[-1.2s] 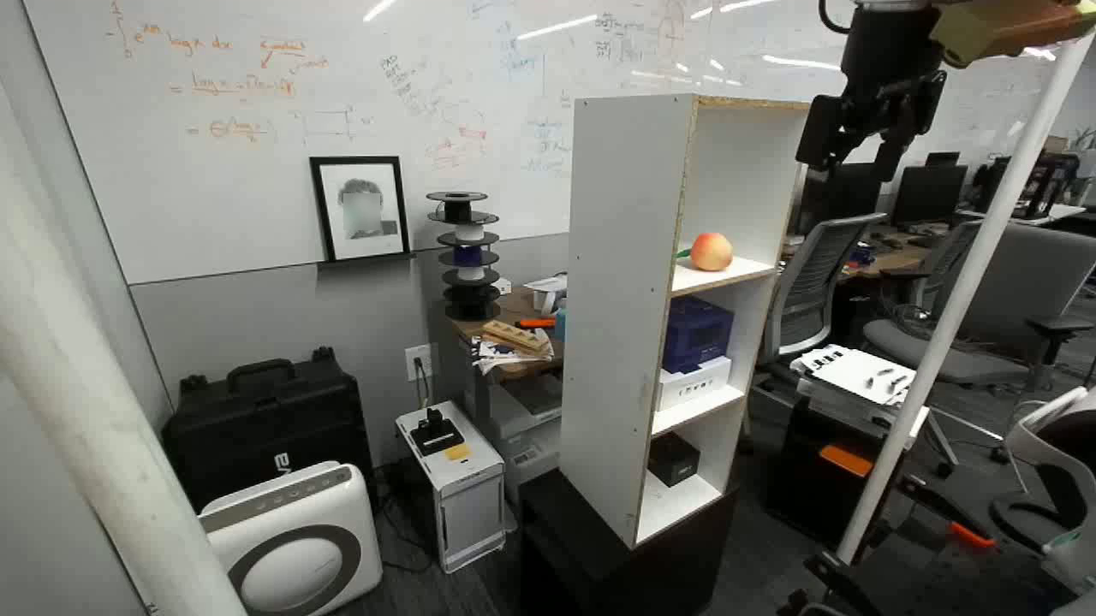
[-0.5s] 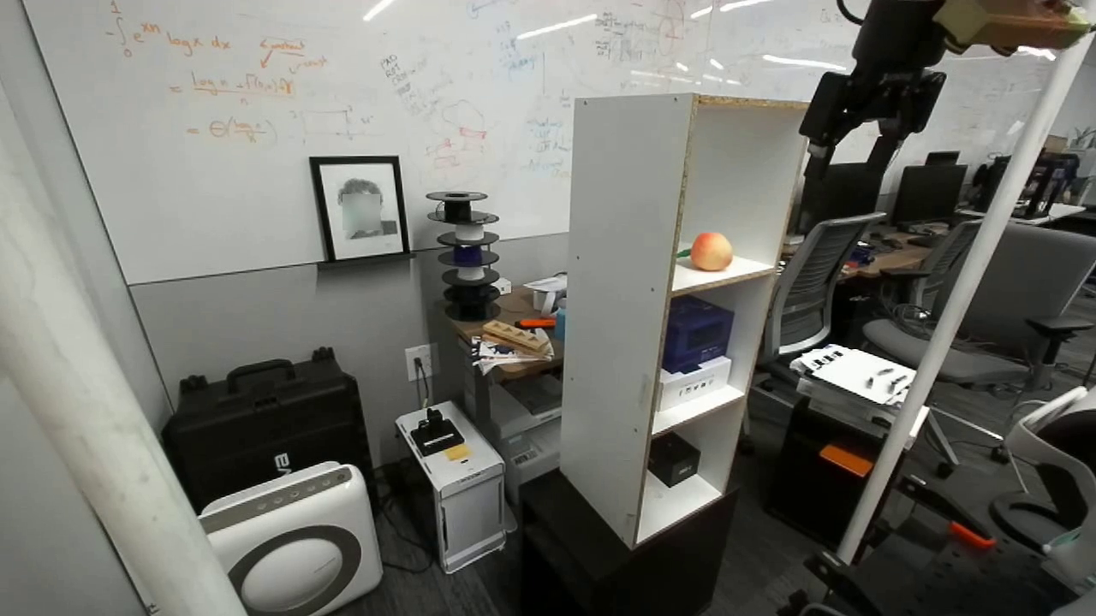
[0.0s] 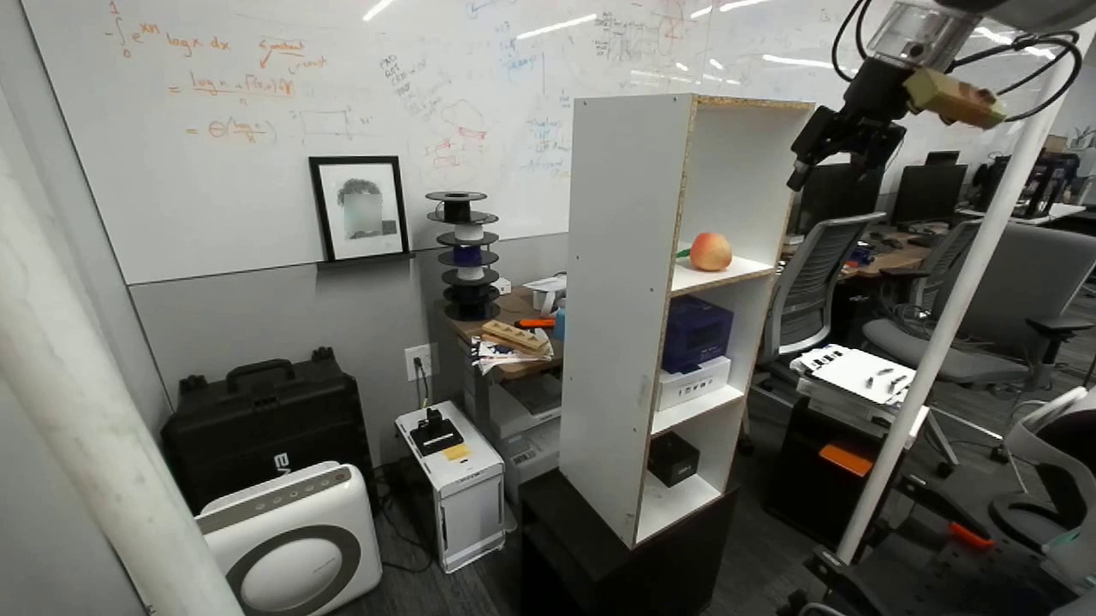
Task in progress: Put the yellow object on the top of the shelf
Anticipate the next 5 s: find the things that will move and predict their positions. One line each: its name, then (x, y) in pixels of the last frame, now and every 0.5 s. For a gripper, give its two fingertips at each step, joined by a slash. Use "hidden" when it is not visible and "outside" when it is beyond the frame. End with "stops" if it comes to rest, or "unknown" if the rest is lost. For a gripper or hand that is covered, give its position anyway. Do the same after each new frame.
yellow-orange peach: (711, 252) (710, 252) (709, 252) (707, 251) (727, 245) (801, 205) (825, 87) (753, 42) (722, 56) (709, 77) (716, 77)
gripper: (837, 195)/(794, 191) (784, 227)/(743, 225) (747, 251)/(706, 252) (724, 247)/(684, 246) (730, 246)/(699, 246) (808, 216)/(771, 221) (837, 96)/(793, 99) (765, 33)/(725, 24) (731, 74)/(695, 67) (756, 46)/(703, 41) (772, 18)/(714, 13)

